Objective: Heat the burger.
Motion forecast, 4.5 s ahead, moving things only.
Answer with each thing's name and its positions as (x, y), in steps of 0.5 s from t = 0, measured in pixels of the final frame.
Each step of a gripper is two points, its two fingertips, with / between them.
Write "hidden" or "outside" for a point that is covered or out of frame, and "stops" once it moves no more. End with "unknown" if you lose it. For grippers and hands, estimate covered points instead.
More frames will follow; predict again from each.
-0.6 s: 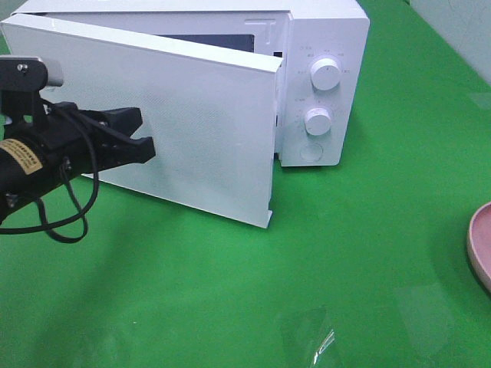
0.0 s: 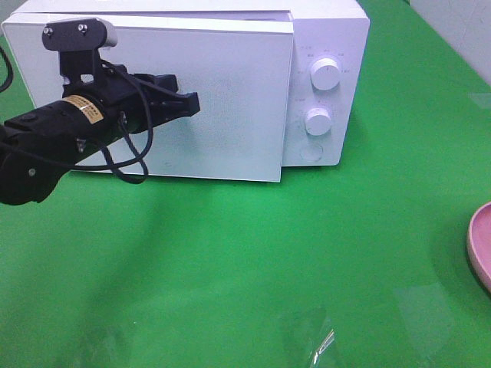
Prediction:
black robot gripper: (175, 83)/(197, 103) (193, 86)/(216, 106) (211, 89)/(235, 109) (199, 119)/(216, 128) (179, 201)/(191, 211) (52, 203)/(62, 212) outside outside outside outside

